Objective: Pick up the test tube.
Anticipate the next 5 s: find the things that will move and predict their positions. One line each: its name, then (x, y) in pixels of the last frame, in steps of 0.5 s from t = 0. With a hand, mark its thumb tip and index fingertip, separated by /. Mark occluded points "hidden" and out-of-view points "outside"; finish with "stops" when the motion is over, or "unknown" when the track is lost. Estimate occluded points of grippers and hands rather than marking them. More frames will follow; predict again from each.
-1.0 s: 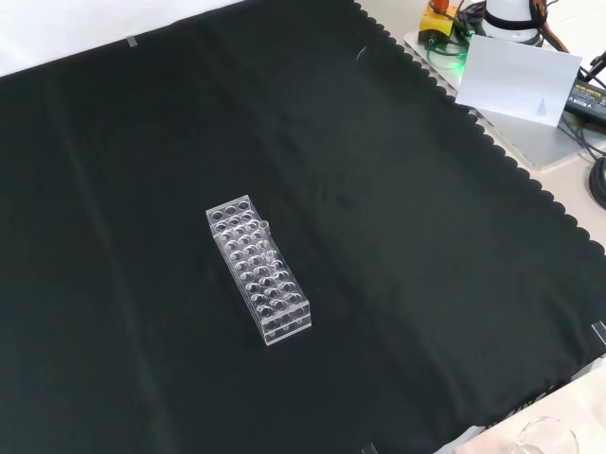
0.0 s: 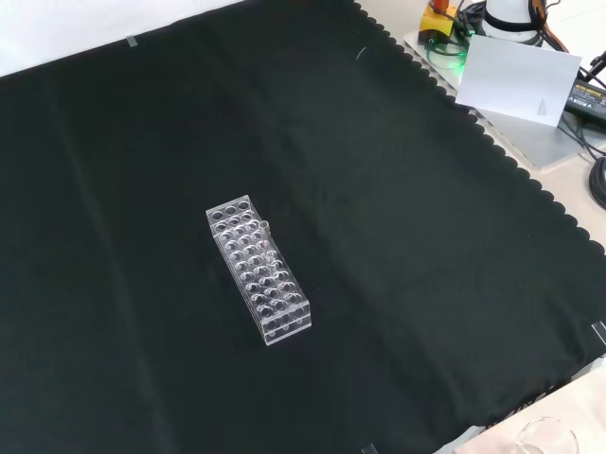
white five-fingered robot hand: outside outside (307, 29)/(222, 30) (294, 97)/(208, 104) (301, 147)/(223, 166) (295, 189)/(223, 215) (288, 206)/(223, 234) (289, 216)/(228, 244) (292, 223)/(245, 245) (289, 227)/(257, 242) (282, 234)/(262, 241)

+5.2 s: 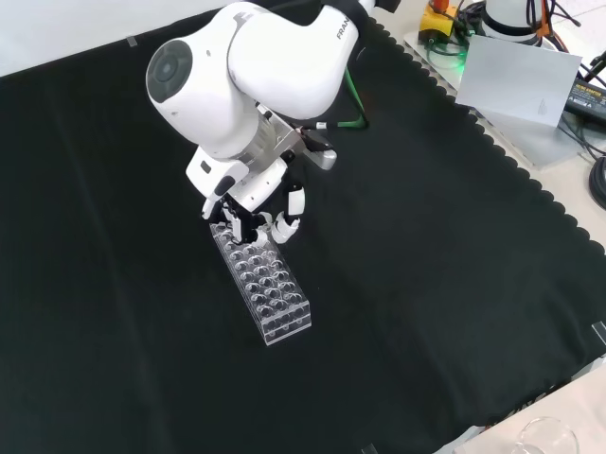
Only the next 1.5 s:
clear glass test tube: (270, 250) (269, 247) (266, 236) (253, 219)
white five-fingered robot hand: (278, 237)/(262, 240) (276, 232)/(262, 237) (272, 221)/(258, 228) (264, 202)/(250, 208)

